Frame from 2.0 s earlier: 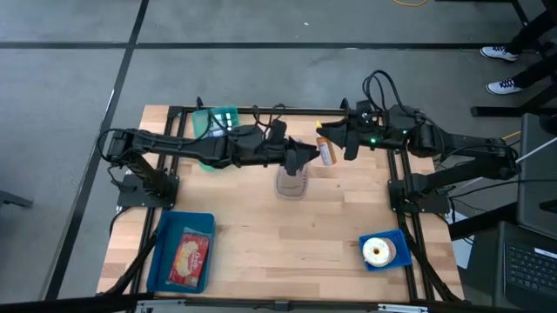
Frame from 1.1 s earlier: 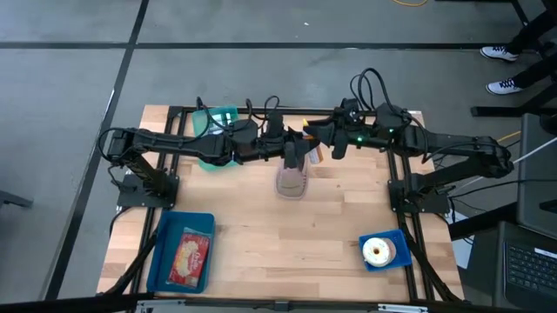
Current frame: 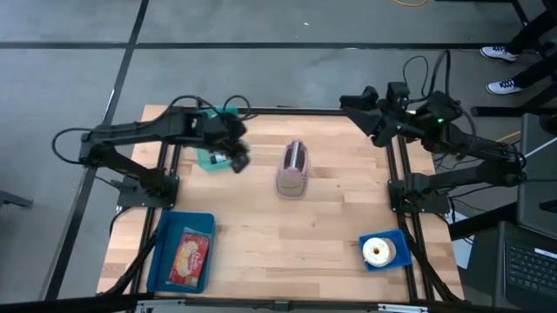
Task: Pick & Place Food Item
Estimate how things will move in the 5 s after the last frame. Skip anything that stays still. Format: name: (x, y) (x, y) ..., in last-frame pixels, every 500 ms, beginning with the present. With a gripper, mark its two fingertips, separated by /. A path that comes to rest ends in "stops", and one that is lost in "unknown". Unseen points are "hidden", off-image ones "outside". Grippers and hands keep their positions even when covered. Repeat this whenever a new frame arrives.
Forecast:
robot's left gripper: (247, 145)/(250, 150) (217, 142)/(220, 148) (224, 135)/(225, 140) (224, 135)/(225, 141) (218, 147)/(218, 152) (225, 143)/(226, 148) (224, 144)/(225, 149) (224, 143)/(227, 153) (261, 89)/(269, 97) (231, 88)/(229, 96) (238, 136)/(232, 151)
robot's right gripper: (344, 108)/(339, 97) (340, 110)/(336, 100) (341, 114)/(336, 104) (340, 116)/(335, 106) (339, 117)/(334, 107) (338, 115)/(334, 106) (338, 115)/(334, 106) (338, 115)/(334, 106) (356, 119)/(351, 104) (367, 151)/(358, 138) (383, 163)/(371, 146)

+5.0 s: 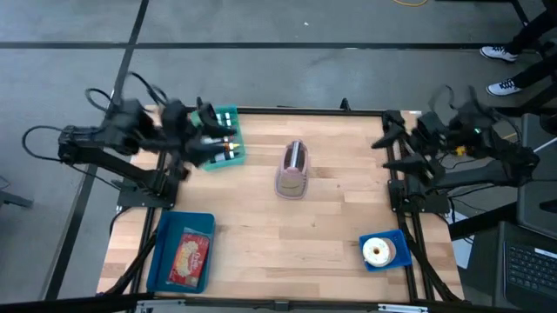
robot's left gripper: (236, 131)/(229, 145) (228, 171)/(222, 185) (218, 179)/(213, 191) (224, 193)/(219, 205) (228, 210)/(225, 221) (221, 220)/(217, 230) (221, 219)/(216, 229) (214, 210)/(208, 219) (211, 206)/(203, 215) stops
robot's right gripper: (380, 162)/(369, 146) (408, 172)/(397, 155) (389, 181)/(380, 166) (376, 191)/(369, 176) (359, 205)/(353, 193) stops

